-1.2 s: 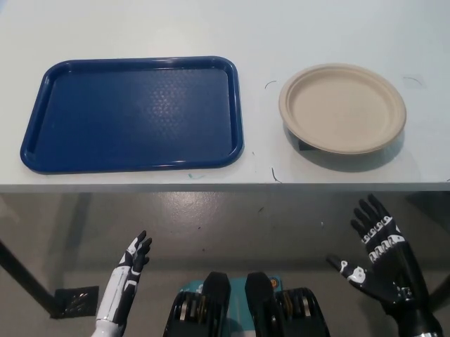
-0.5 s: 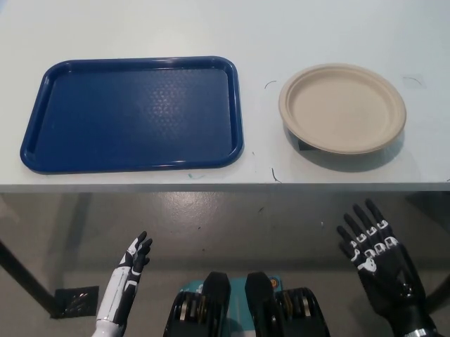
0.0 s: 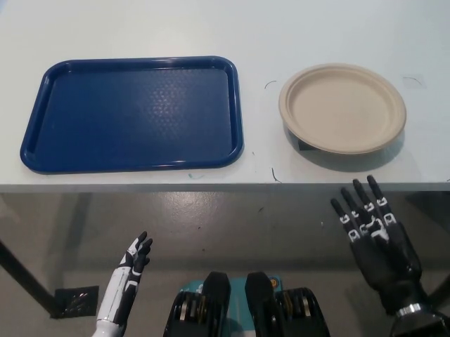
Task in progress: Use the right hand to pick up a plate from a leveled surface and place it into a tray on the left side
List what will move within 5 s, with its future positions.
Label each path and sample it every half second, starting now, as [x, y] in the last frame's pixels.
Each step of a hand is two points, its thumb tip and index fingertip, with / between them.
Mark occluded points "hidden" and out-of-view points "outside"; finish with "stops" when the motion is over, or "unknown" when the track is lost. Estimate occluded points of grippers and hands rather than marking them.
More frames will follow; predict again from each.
beige paper plate: [342, 108] [342, 108] [342, 108] [342, 108] [342, 108] [342, 108] [341, 101] [347, 92] [371, 97] [381, 58] [330, 28]
right robot hand: [357, 209]/[370, 176] [380, 175]/[373, 151] [373, 179]/[363, 165] [367, 177]/[357, 166] [364, 159]/[354, 151] [355, 147]/[347, 144] [361, 131]/[354, 135] [372, 127]/[368, 135] [377, 137]/[376, 142] [386, 100]/[395, 108] [343, 68]/[356, 76]

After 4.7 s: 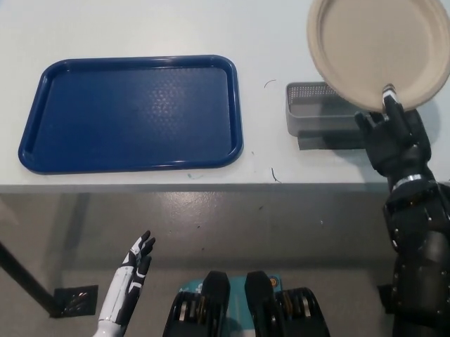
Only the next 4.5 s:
beige paper plate: [380, 42] [297, 19] [184, 51] [149, 66] [134, 78] [143, 96] stops
left robot hand: [148, 256]/[148, 231] [150, 255]/[152, 230] [153, 256]/[153, 230] [155, 257]/[155, 232] [157, 257]/[157, 232] [158, 260]/[157, 235] [159, 260]/[158, 236] [159, 259]/[159, 235] [158, 260]/[158, 236] [156, 267]/[156, 243]
right robot hand: [388, 86]/[397, 95] [314, 56]/[328, 64] [209, 79]/[225, 79] [170, 86]/[192, 82] [139, 85]/[171, 63] [195, 104]/[229, 73] [281, 163]/[320, 124] [337, 242]/[386, 188] [337, 272]/[385, 220] [333, 277]/[380, 224]

